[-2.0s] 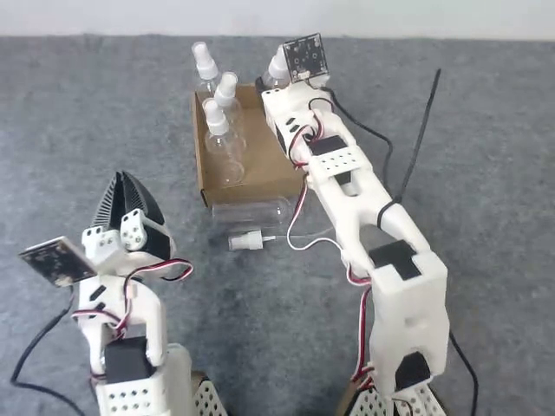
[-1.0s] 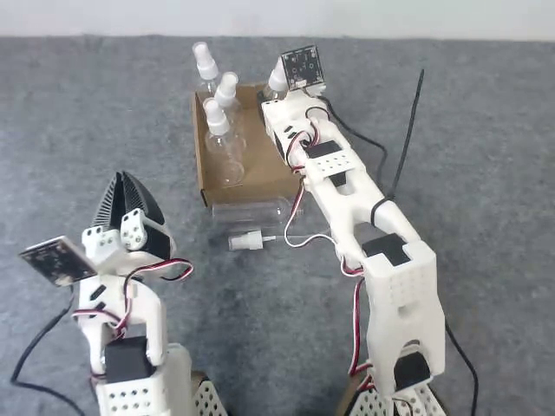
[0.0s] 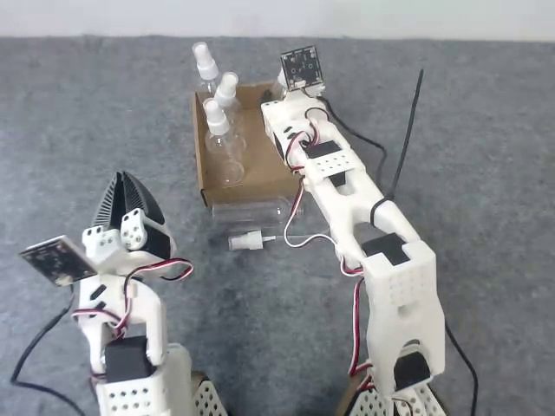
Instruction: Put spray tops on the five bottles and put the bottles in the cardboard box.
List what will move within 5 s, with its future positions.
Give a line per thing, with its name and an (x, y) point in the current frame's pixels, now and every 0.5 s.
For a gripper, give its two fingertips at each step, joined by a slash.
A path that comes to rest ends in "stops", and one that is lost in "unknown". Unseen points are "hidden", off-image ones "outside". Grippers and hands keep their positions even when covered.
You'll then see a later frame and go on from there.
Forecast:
left gripper: (118, 172)/(123, 172) (118, 172)/(123, 172) (118, 172)/(123, 172) (118, 172)/(123, 172) (114, 168)/(119, 167) (101, 177)/(106, 175) (92, 190)/(97, 188) (88, 196)/(93, 194) (83, 198)/(88, 195) stops
right gripper: (266, 92)/(304, 95) (269, 103)/(305, 102) (272, 114)/(306, 109) (277, 127)/(310, 119) (272, 141)/(307, 131) (269, 169)/(302, 155) (265, 201)/(295, 182) (259, 217)/(286, 196) (252, 224)/(277, 202) (246, 228)/(268, 204) (245, 227)/(266, 204)

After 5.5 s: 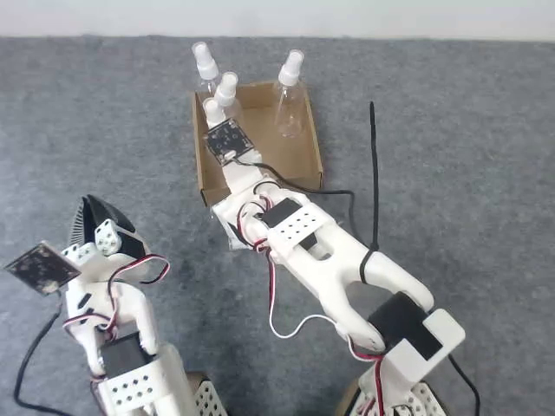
clear bottle without top: (257, 213) (258, 214) (259, 214) (261, 215) (264, 218) (267, 221) (273, 224) (273, 224) (272, 224) (264, 229) (274, 227)
white spray top with dip tube: (276, 238) (276, 239) (276, 240) (276, 241) (277, 244) (277, 246) (278, 250) (278, 249) (278, 249) (280, 261) (282, 269)
right gripper: (245, 227)/(265, 203) (248, 228)/(269, 204) (252, 230)/(273, 205) (255, 231)/(276, 207) (256, 234)/(277, 209) (258, 236)/(277, 211) (271, 240)/(290, 215) (273, 242)/(290, 215) (268, 244)/(280, 214) (260, 246)/(269, 216) (271, 240)/(284, 215)

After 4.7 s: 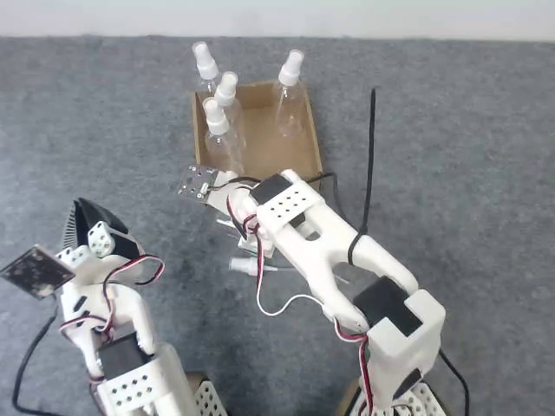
clear bottle without top: (259, 232) (285, 224) (310, 216) (341, 208) (363, 211) (374, 221) (390, 236) (400, 248) (392, 249) stops
right gripper: (258, 248)/(266, 218) (280, 235)/(296, 213) (302, 222)/(326, 207) (329, 205)/(359, 206) (352, 200)/(379, 214) (365, 207)/(388, 227) (382, 222)/(403, 244) (393, 234)/(413, 257) (384, 233)/(405, 257) (382, 227)/(409, 256) (393, 221)/(422, 249)

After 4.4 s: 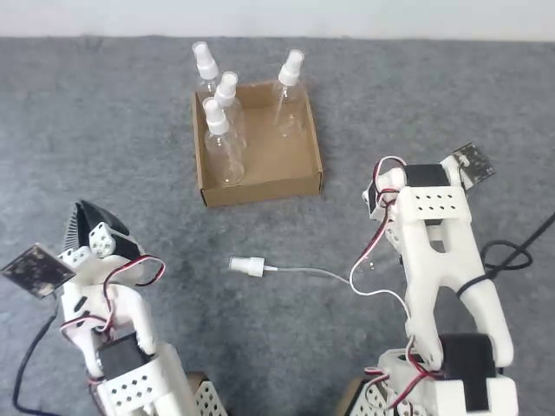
right gripper: (380, 228)/(406, 257) (391, 223)/(419, 250) (396, 224)/(432, 242) (398, 242)/(436, 232) (399, 256)/(426, 228) (398, 269)/(402, 231) (398, 273)/(394, 234) (398, 271)/(398, 233) (394, 268)/(402, 231) (391, 264)/(410, 232) (387, 265)/(410, 234)

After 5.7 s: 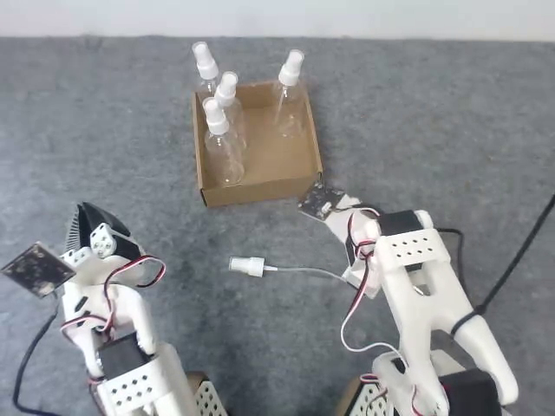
left gripper: (78, 205)/(83, 202) (78, 205)/(83, 202) (78, 205)/(83, 202) (78, 205)/(83, 202) (78, 205)/(83, 202) (78, 205)/(83, 202) (78, 205)/(83, 202) (78, 205)/(83, 202) (110, 205)/(115, 203) (158, 206)/(164, 205) (175, 218)/(180, 218)
right gripper: (380, 270)/(402, 238) (381, 268)/(402, 238) (381, 266)/(402, 237) (381, 266)/(400, 239) (380, 268)/(398, 242) (374, 271)/(396, 250) (370, 263)/(396, 248) (367, 251)/(397, 244) (363, 230)/(396, 232) (367, 216)/(402, 224) (367, 216)/(402, 224)

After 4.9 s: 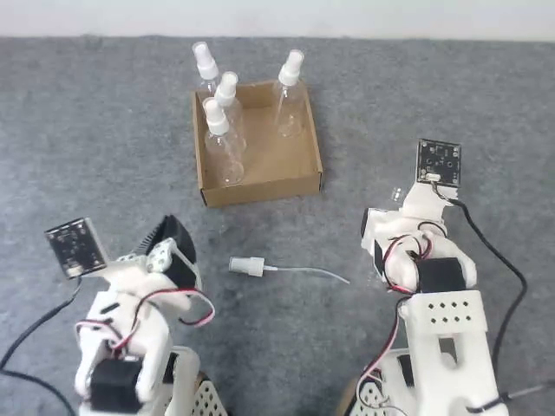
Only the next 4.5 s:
white spray top with dip tube: (282, 269) (282, 269) (282, 269) (282, 269) (282, 266) (283, 264) (284, 257) (269, 262) (255, 268) (244, 272)
left gripper: (166, 216)/(172, 216) (209, 226)/(215, 224) (240, 257)/(263, 236) (238, 274)/(265, 251) (238, 269)/(255, 248) (240, 263)/(249, 250) (242, 257)/(251, 244) (233, 252)/(245, 240) (225, 247)/(238, 237) (218, 243)/(232, 234)

